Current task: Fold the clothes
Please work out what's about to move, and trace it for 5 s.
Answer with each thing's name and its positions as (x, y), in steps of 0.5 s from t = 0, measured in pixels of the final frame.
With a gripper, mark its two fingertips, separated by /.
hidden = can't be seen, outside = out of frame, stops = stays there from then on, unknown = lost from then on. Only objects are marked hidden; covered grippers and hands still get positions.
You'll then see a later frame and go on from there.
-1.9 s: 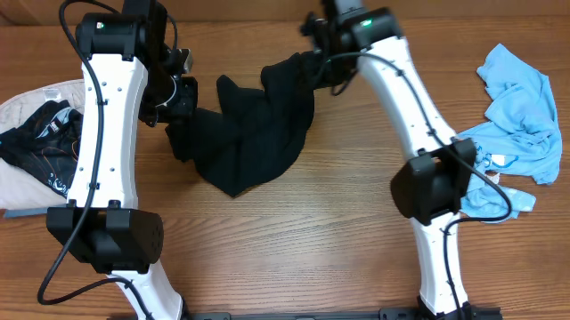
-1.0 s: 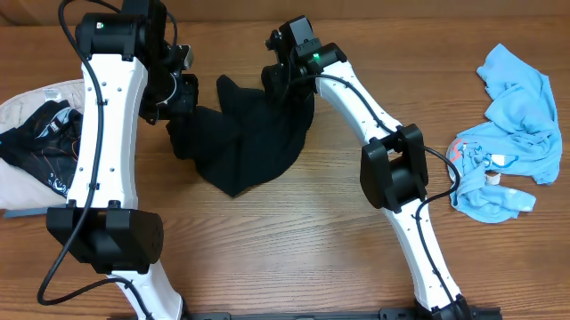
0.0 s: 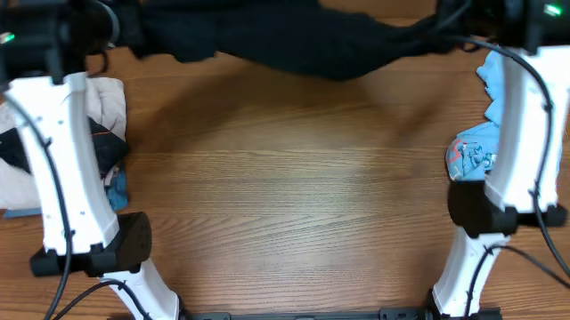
black t-shirt: (289, 36) (258, 80) (258, 67) (256, 53) (245, 89) (246, 98) (249, 111) (247, 114) (247, 109) stops
robot's left gripper: (127, 18)/(127, 18) (79, 22)/(79, 21) outside (127, 7)/(127, 7) (214, 120)/(214, 120) (232, 155)/(232, 155) (283, 204)/(283, 204) (253, 170)/(253, 170) (192, 135)/(192, 135) (188, 130)/(188, 130) (188, 129)/(188, 129)
robot's right gripper: (450, 10)/(451, 10) (485, 18)/(485, 18) (462, 8)/(463, 8) (454, 49)/(467, 51) (402, 67)/(414, 68) (306, 51)/(330, 47) (298, 67)/(326, 63) (316, 63)/(342, 61) (281, 76)/(305, 71) (282, 66)/(313, 58) (267, 70)/(295, 60)

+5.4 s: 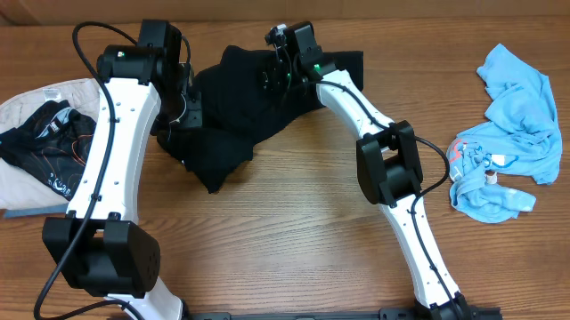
black t-shirt: (248, 105) (248, 105) (248, 105) (256, 103) (267, 100) (278, 99) (290, 107) (301, 115) stops
robot's left gripper: (188, 130)/(188, 130) (188, 125)/(188, 125) (188, 125)/(188, 125) (188, 127)/(188, 127) (188, 127)/(188, 127) (177, 120)/(177, 120) stops
robot's right gripper: (262, 75)/(281, 67) (302, 72)/(303, 72) (297, 41)/(322, 35) (271, 67)/(298, 56) (286, 67)/(286, 67) (372, 74)/(372, 74) (388, 139)/(389, 139) (411, 160)/(418, 161) (373, 96)/(398, 101) (370, 121)/(395, 127) (373, 121)/(391, 125)

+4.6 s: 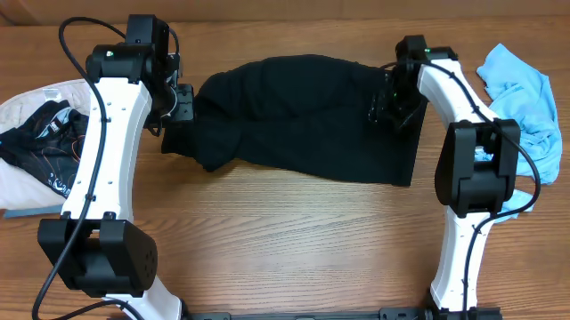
black t-shirt: (305, 117) (305, 117) (305, 117) (305, 117) (305, 104) (307, 62) (288, 102) (282, 100) (286, 62) (293, 53) (297, 86)
robot's left gripper: (178, 121)/(179, 120) (178, 120)/(179, 120) (178, 120)/(179, 120) (178, 120)/(179, 120) (170, 85)/(170, 85) (129, 46)/(130, 46) (25, 46)/(25, 46) outside outside (169, 55)/(169, 55) (214, 149)/(215, 149)
robot's right gripper: (369, 125)/(394, 131) (378, 123)/(386, 124) (381, 132)/(387, 133) (387, 130)/(387, 130) (410, 87)/(410, 88) (487, 36)/(487, 36) outside (500, 1)/(500, 1) outside (462, 47)/(462, 47) (442, 133)/(442, 133)

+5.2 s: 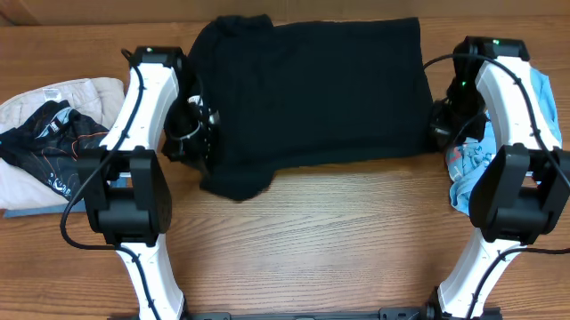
black t-shirt: (298, 100) (298, 114) (298, 130) (298, 122) stops
robot's left gripper: (210, 172)/(210, 172) (188, 193)/(188, 193) (178, 215)/(178, 215) (185, 171)/(185, 171) (199, 140)/(199, 140) (197, 132)/(197, 132) (187, 125)/(201, 121) (189, 169)/(204, 164) (194, 150)/(213, 143) (208, 153)/(220, 149) (216, 93)/(217, 92)
robot's right gripper: (441, 151)/(442, 151) (440, 184)/(441, 184) (455, 194)/(455, 194) (455, 173)/(455, 173) (449, 155)/(449, 155) (437, 141)/(437, 141) (428, 131)/(452, 139) (426, 147)/(451, 155) (423, 161)/(444, 169) stops

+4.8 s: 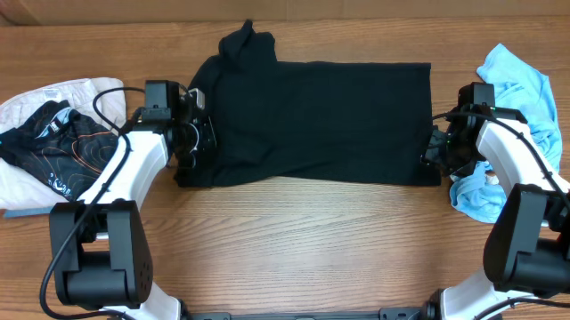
black t-shirt: (301, 119) (301, 119) (301, 119) (301, 119) (299, 120) (296, 120) (293, 129) (291, 146) (290, 152) stops
robot's left gripper: (220, 135)/(220, 135) (202, 86)/(222, 76) (186, 165)/(210, 155) (186, 174)/(202, 170) (180, 173)/(180, 173) (177, 179)/(178, 178) (173, 184)/(174, 184) (154, 203)/(154, 203) (151, 206)/(153, 205) (137, 129)/(173, 117) (178, 75)/(200, 70)
robot's right gripper: (422, 163)/(443, 170) (422, 163)/(443, 169) (422, 163)/(442, 170) (422, 163)/(442, 170) (421, 164)/(437, 170) (419, 170)/(435, 176) (422, 190)/(423, 190) (431, 208)/(432, 208) (432, 207)/(434, 209) (438, 161)/(458, 171) (435, 161)/(454, 170)

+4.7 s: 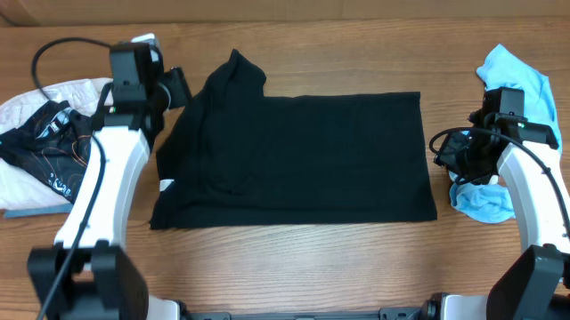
black t-shirt: (289, 155) (289, 155) (289, 155) (289, 155) (289, 155) (289, 155) (289, 154) (292, 161) (294, 172) (297, 179) (298, 182)
robot's left gripper: (157, 86)/(181, 79) (185, 56)/(205, 52) (197, 79)/(211, 76) (196, 83)/(196, 83) (193, 77)/(193, 77) (193, 77)/(193, 77) (192, 76)/(192, 76) (181, 90)/(181, 90) (175, 116)/(175, 116) (188, 157)/(188, 157) (184, 189)/(184, 189)
robot's right gripper: (436, 161)/(456, 170) (433, 161)/(452, 170) (432, 161)/(452, 170) (440, 132)/(452, 136) (415, 83)/(440, 86) (404, 98)/(417, 99) (427, 98)/(427, 98) (440, 123)/(440, 123) (443, 146)/(444, 146) (440, 173)/(440, 174) (437, 186)/(438, 186)

